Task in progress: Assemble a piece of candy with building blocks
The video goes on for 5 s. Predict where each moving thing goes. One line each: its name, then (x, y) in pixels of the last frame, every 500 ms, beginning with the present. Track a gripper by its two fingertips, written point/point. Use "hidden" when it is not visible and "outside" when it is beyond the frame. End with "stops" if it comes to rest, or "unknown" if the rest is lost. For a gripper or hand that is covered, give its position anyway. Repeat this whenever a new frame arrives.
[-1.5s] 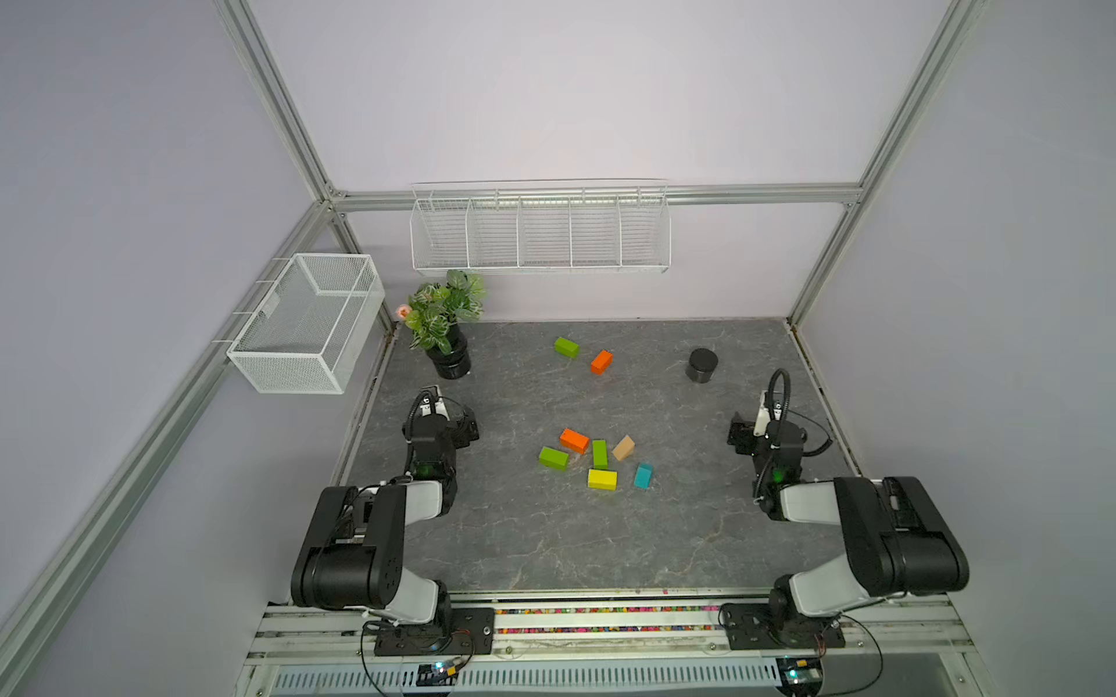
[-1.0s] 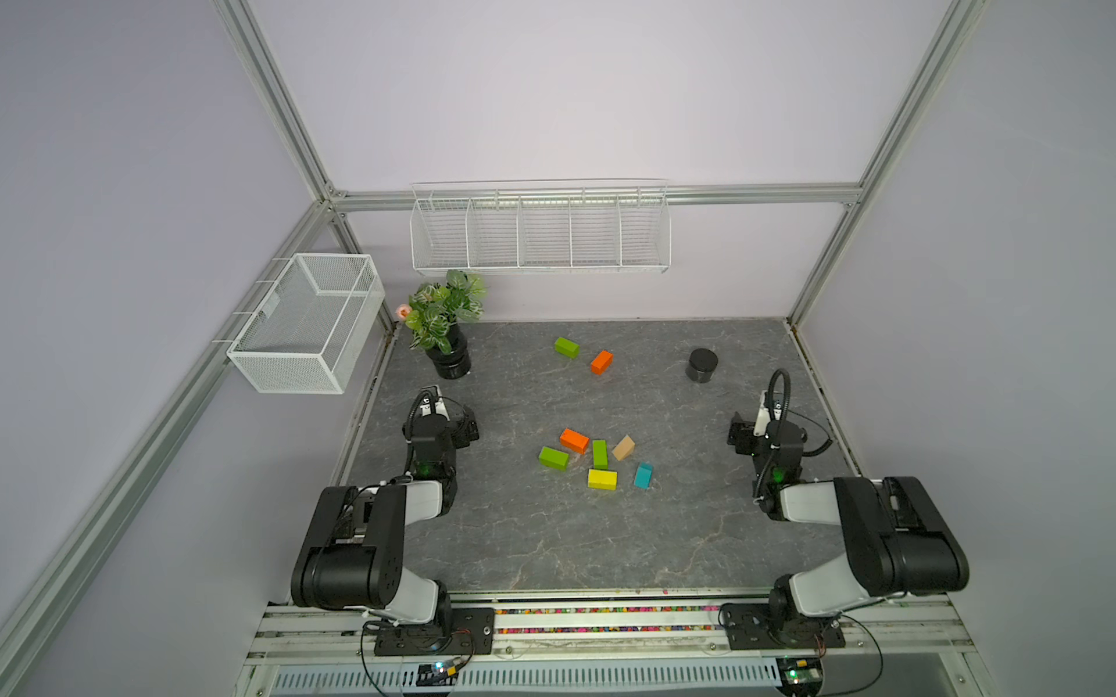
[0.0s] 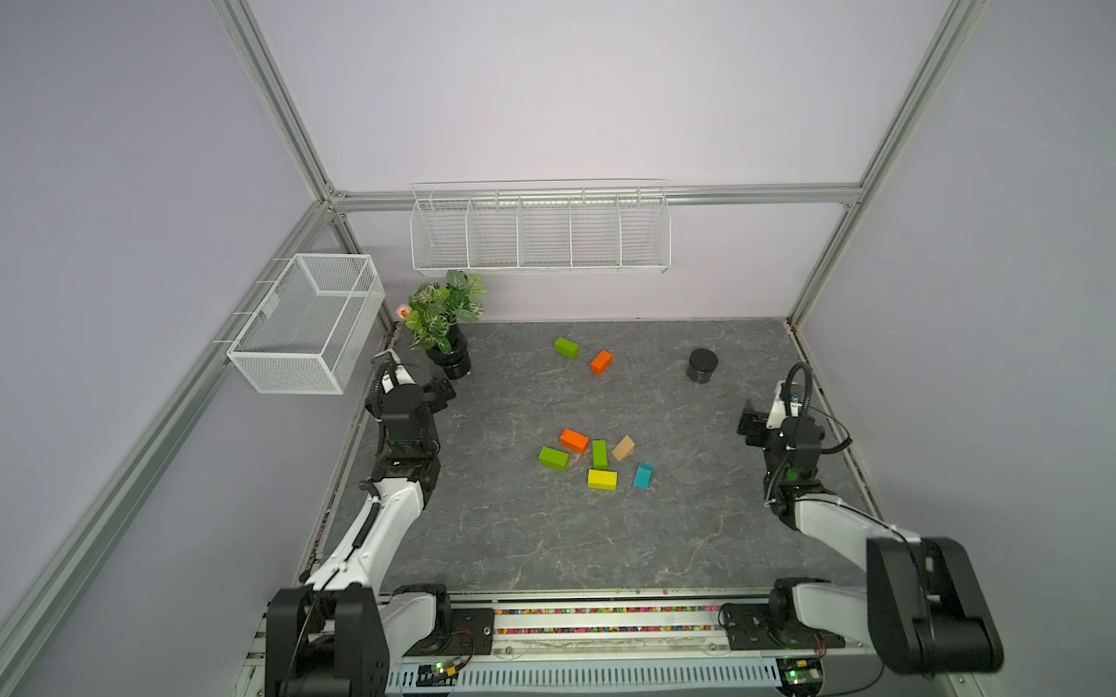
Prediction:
tan wooden block: (624, 448) (624, 448) (624, 448) (624, 448) (624, 448) (624, 448) (624, 447) (624, 444) (662, 439) (699, 433) hidden
robot's left gripper: (384, 384)/(431, 364) (406, 370)/(445, 355) (478, 373)/(514, 369) (480, 391)/(514, 385) (480, 394)/(515, 389) (483, 402)/(517, 396) (485, 406)/(517, 401) stops
robot's right gripper: (748, 401)/(790, 407) (795, 354)/(842, 370) (708, 367)/(750, 366) (623, 410)/(654, 395) (617, 430)/(643, 417) (617, 442)/(635, 434) (618, 444)/(632, 438) (625, 438)/(629, 436) (706, 422)/(711, 422) (713, 416)/(731, 419) (649, 452)/(670, 449)

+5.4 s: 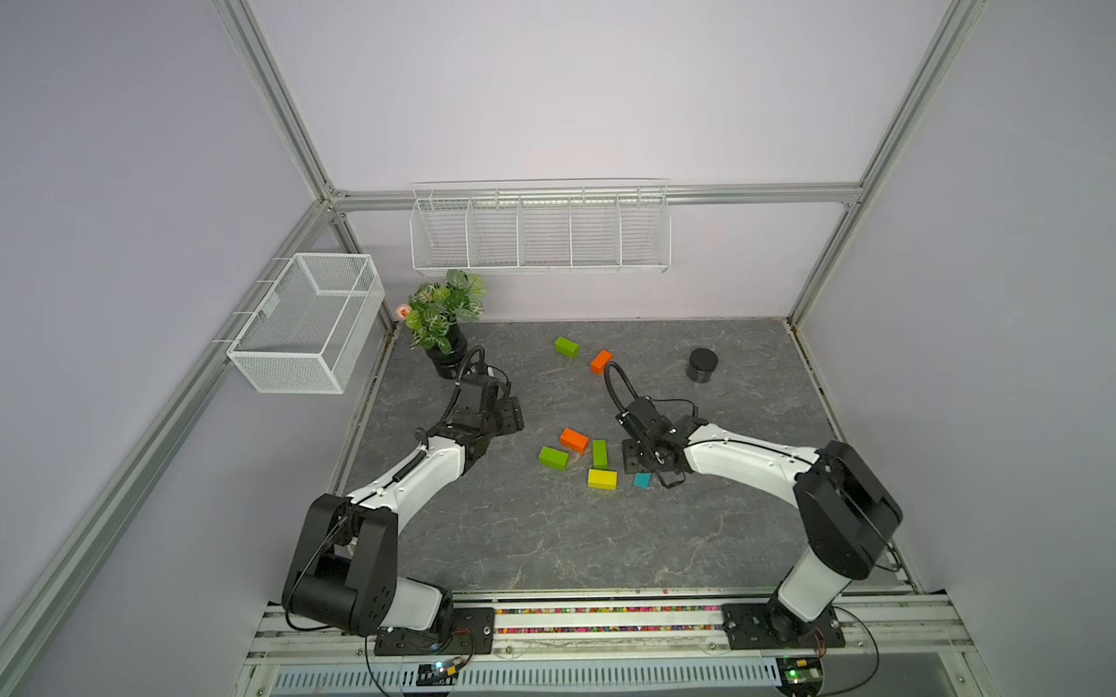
teal block: (643, 476) (643, 476) (643, 476) hidden hidden hidden hidden hidden (691, 415) stops
robot's right gripper: (628, 459)/(652, 457) (638, 467)/(662, 466) (643, 476)/(662, 476) (666, 465)/(679, 466) (688, 405)/(700, 407) (681, 409)/(700, 413) (633, 398)/(655, 398) (598, 443)/(617, 439) (588, 461)/(606, 456) (591, 461)/(602, 458) (594, 448)/(607, 449)

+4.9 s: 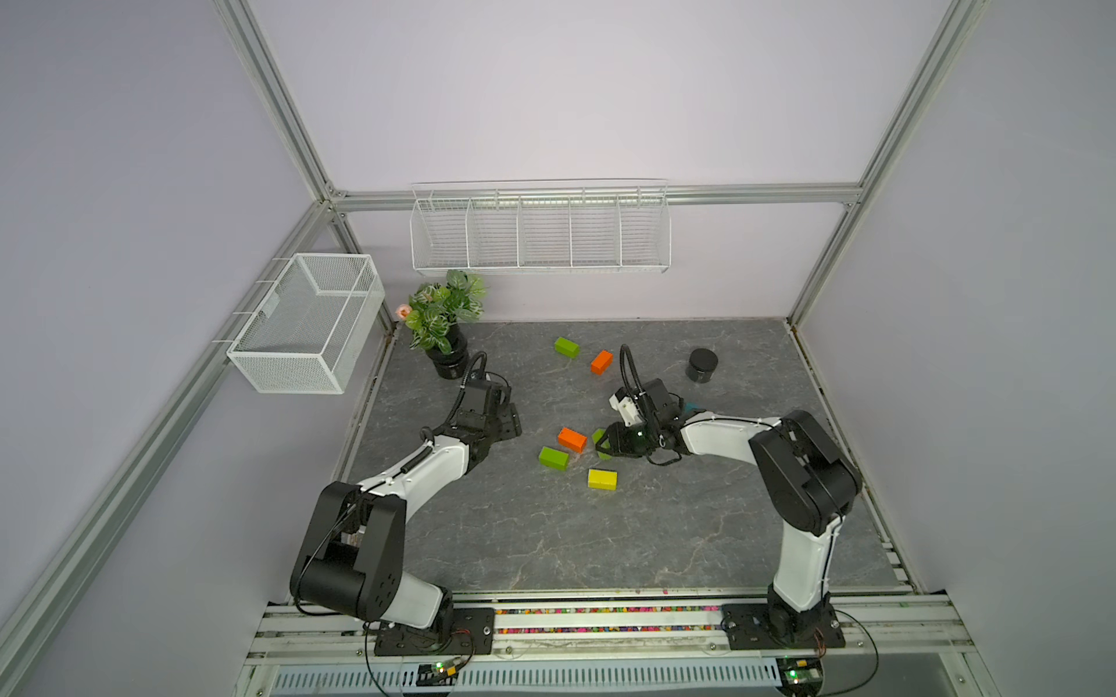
robot's left gripper: (483, 422)/(514, 415) (484, 423)/(514, 416) (484, 423)/(514, 416) (484, 425)/(514, 418) (485, 427)/(515, 420) (486, 427)/(515, 420) (489, 429)/(514, 423) (489, 430)/(515, 424) (489, 430)/(515, 424) (490, 432)/(516, 425) (506, 399)/(531, 395)
robot's right gripper: (596, 448)/(606, 449) (605, 445)/(621, 445) (621, 443)/(635, 439) (609, 453)/(620, 446) (613, 451)/(628, 439) (602, 467)/(616, 455) (594, 480)/(607, 466) (592, 479)/(603, 466) (592, 474)/(600, 463) (605, 468)/(616, 455) (622, 434)/(643, 423)

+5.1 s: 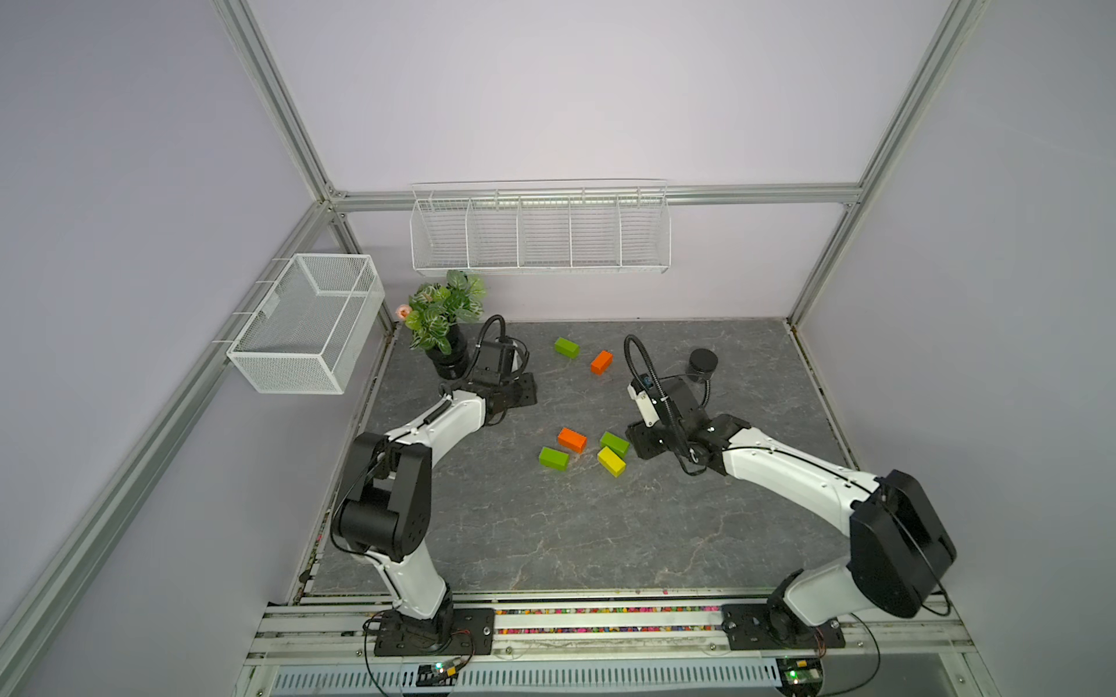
robot's left gripper: (518, 390)/(538, 387) (540, 417)/(541, 417) (555, 442)/(556, 442) (565, 442)/(566, 442) (569, 442)/(570, 442) (566, 440)/(567, 440) (564, 429)/(565, 429) (513, 400)/(534, 400) (501, 411)/(523, 407) stops
robot's right gripper: (627, 434)/(646, 426) (632, 451)/(642, 449) (626, 450)/(636, 448) (625, 444)/(634, 442) (625, 441)/(634, 439) (620, 432)/(629, 429) (619, 434)/(631, 429) (622, 435)/(637, 429) (578, 405)/(593, 390) (569, 431)/(579, 415) (569, 440)/(578, 423)

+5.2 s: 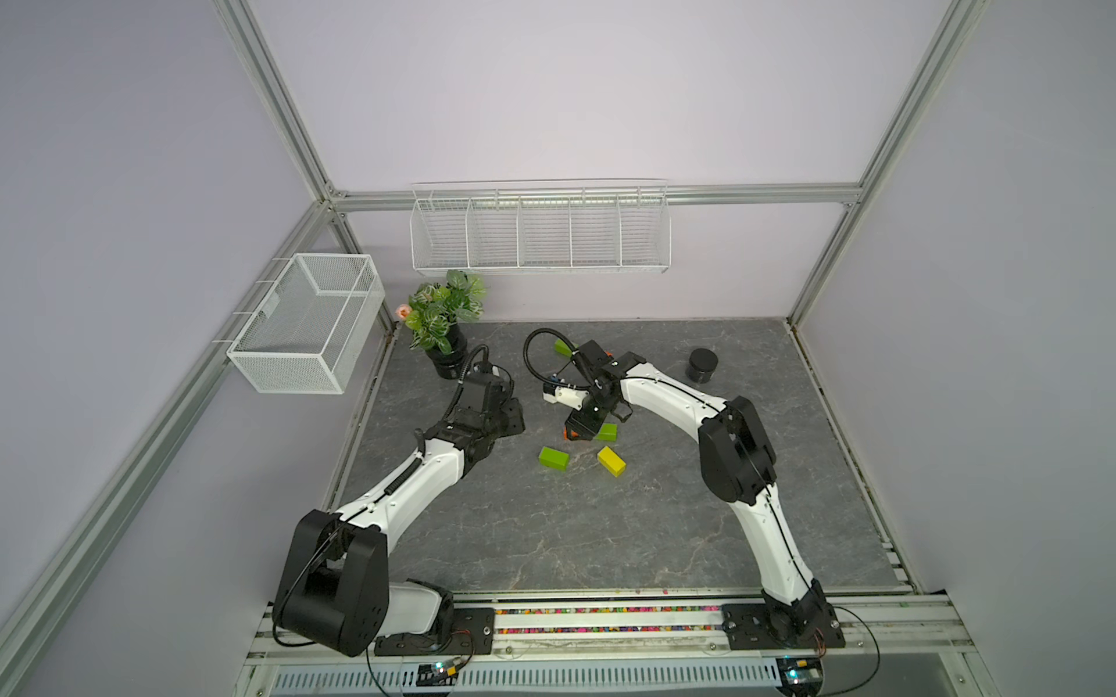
robot's left gripper: (500, 413)/(521, 408) (501, 417)/(522, 413) (504, 421)/(524, 416) (505, 424)/(525, 420) (507, 427)/(527, 422) (508, 428)/(528, 424) (517, 402)/(519, 402) (541, 413)/(542, 413) (562, 420)/(563, 419) stops
robot's right gripper: (570, 438)/(579, 421) (573, 441)/(580, 427) (574, 436)/(581, 424) (575, 432)/(581, 422) (576, 437)/(584, 421) (590, 399)/(604, 382) (639, 411)/(640, 410) (627, 429)/(629, 429) (620, 434)/(621, 434) stops

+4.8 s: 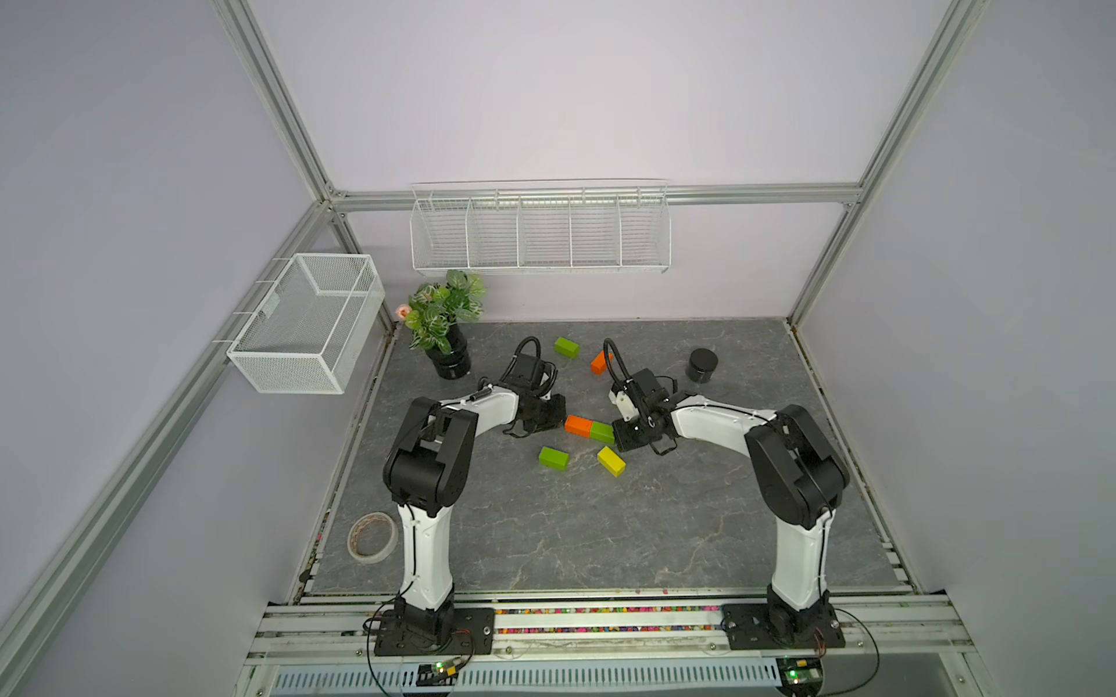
robot's left gripper: (566, 421)/(567, 421) (549, 415)/(558, 413) (544, 410)/(546, 410) (555, 409)/(556, 409) (563, 416)/(565, 416) (564, 419)/(565, 418) (567, 420)/(568, 420) (518, 409)/(519, 408) (512, 445)/(513, 444) stops
robot's right gripper: (617, 441)/(618, 440) (621, 433)/(632, 430) (623, 432)/(631, 430) (619, 439)/(624, 437) (614, 434)/(620, 433) (610, 429)/(616, 427) (608, 426)/(613, 425) (615, 424)/(631, 417) (604, 461)/(619, 449) (608, 471)/(619, 462) (605, 464)/(613, 455)

